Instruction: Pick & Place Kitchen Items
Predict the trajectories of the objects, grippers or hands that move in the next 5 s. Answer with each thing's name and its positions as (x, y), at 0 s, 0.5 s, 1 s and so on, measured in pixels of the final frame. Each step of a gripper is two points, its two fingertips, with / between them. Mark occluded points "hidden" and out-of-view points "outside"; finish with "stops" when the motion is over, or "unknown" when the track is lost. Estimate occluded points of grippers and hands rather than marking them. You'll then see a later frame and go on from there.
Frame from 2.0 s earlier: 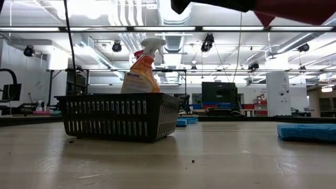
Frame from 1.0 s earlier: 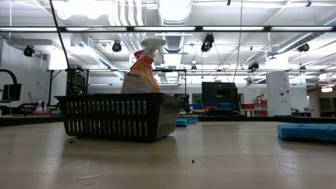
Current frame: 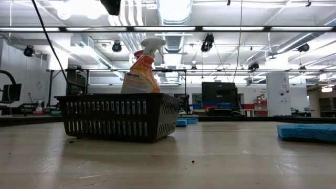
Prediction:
robot's left gripper: outside outside outside outside outside outside (31, 67)/outside outside outside outside outside

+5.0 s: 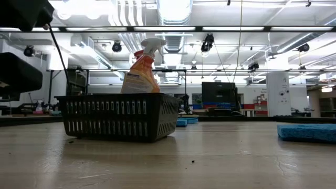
blue sponge: hidden hidden (22, 46) (98, 66) (118, 102) (116, 108) (111, 127) stops
robot's left gripper: outside outside outside (123, 59)/(123, 59) (130, 97)/(130, 97) (128, 103)/(126, 103) (135, 99)/(123, 98) (183, 19)/(181, 8) (157, 9)/outside (153, 14)/(150, 3) (154, 13)/(151, 1)
robot's right gripper: outside outside outside outside outside outside outside outside (318, 101)/(271, 95) outside/(294, 114) outside/(295, 130)

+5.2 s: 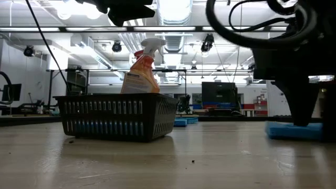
blue sponge: (303, 131) (282, 123) (245, 66) (177, 29) (143, 64) (143, 98) (143, 104) stops
robot's left gripper: (154, 13)/(151, 1) (154, 13)/(151, 2) (151, 10)/outside outside (120, 5)/outside (120, 5)/outside (120, 2)/outside (122, 0)/outside (121, 4)/outside (122, 9)/outside (131, 42)/(130, 31)
robot's right gripper: (321, 141)/(300, 133) (289, 121)/(289, 121) (257, 45)/(257, 45) (191, 19)/(191, 19) (153, 55)/(153, 55) (132, 81)/(132, 81) (136, 49)/(136, 49) (110, 30)/(110, 31) (114, 25)/(108, 37) (171, 60)/(159, 65) outside

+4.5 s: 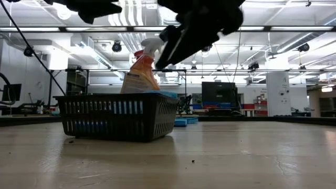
black plastic basket: (117, 118) (117, 118) (117, 118) (117, 118) (117, 118) (119, 118) (123, 118) (127, 118) stops
blue sponge: (111, 127) (111, 127) (111, 127) (111, 127) (111, 127) (113, 128) (116, 128) (119, 129) stops
blue sponge: (143, 104) (143, 104) (143, 104) (143, 104) (143, 104) (146, 104) (149, 103) stops
robot's left gripper: (122, 9)/outside (131, 42)/(130, 31) (132, 70)/(132, 49) (123, 94)/(127, 75) (123, 96)/(127, 76) (125, 96)/(129, 84) (126, 111)/(129, 101) (134, 93)/(134, 91) (136, 96)/(136, 91) (138, 93)/(138, 87) (137, 104)/(140, 89)
robot's right gripper: (171, 60)/(159, 65) outside outside outside/(224, 5) outside/(223, 6) outside/(223, 8) outside/(223, 9) stops

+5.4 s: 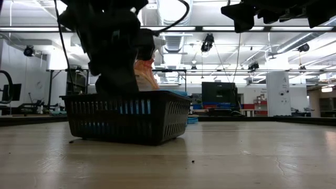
blue sponge: (151, 104) (145, 91) (132, 59) (128, 81) (124, 91) (121, 112) stops
blue sponge: (176, 123) (176, 123) (176, 123) (176, 123) (176, 123) (176, 123) (176, 123) (176, 123) (176, 123) (176, 123) (174, 104)
robot's left gripper: (136, 112)/(138, 105) (138, 90)/(138, 90) (125, 60)/(125, 60) (124, 81)/(124, 81) (124, 93)/(117, 91) (126, 92)/(107, 89) (157, 63)/(154, 61) (133, 40)/(131, 34) (124, 45)/(124, 41) stops
robot's right gripper: outside/(223, 11) outside/(222, 12) (237, 1)/(222, 12) (235, 4)/(220, 15) (233, 5)/(220, 15) (233, 6)/(220, 16) (225, 19)/(214, 27) (187, 65)/(184, 66) (177, 114)/(176, 111) (179, 128)/(179, 122) (186, 125)/(186, 125)

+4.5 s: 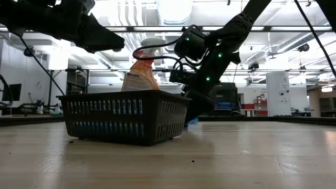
black plastic basket: (124, 118) (124, 118) (124, 118) (124, 118) (124, 118) (124, 118) (124, 118) (131, 118) (134, 118) stops
blue sponge: (116, 129) (116, 129) (116, 129) (116, 129) (116, 129) (116, 129) (116, 129) (125, 128) (129, 128) stops
blue sponge: (121, 112) (121, 112) (121, 112) (121, 112) (121, 112) (121, 112) (121, 112) (130, 112) (134, 112) stops
blue sponge: (176, 123) (174, 104) (171, 86) (159, 57) (133, 75) (128, 78) (126, 81) (132, 85) (136, 90) (134, 98) (134, 98)
robot's right gripper: (179, 128)/(179, 122) (186, 125)/(186, 125) (184, 88)/(184, 88) (177, 53)/(177, 53) (157, 69)/(157, 69) (153, 79)/(153, 79) (148, 74)/(148, 74) (156, 82)/(156, 82) (159, 79)/(155, 87) (136, 15)/(130, 34) (157, 22)/(154, 34)

